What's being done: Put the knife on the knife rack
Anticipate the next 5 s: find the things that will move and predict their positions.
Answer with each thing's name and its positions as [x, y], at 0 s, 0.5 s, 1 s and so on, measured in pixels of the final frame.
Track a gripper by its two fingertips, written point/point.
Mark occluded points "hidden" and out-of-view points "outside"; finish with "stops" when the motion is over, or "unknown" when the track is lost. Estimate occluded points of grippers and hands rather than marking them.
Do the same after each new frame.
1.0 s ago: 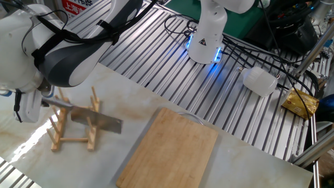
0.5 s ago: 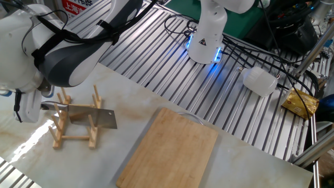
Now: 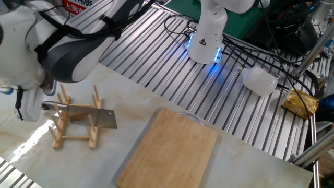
gripper: [51, 81]/[47, 107] [57, 81]/[53, 107] [64, 79]/[65, 104] [73, 73]/[82, 96] [74, 72]/[83, 95] [74, 72]/[83, 95] [74, 72]/[83, 95] [88, 78]/[88, 78] [94, 75]/[94, 75] stops

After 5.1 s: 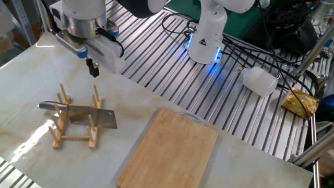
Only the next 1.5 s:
gripper: [95, 75]/[95, 75] [101, 73]/[101, 73] [124, 72]/[124, 72] [143, 74]/[143, 74]

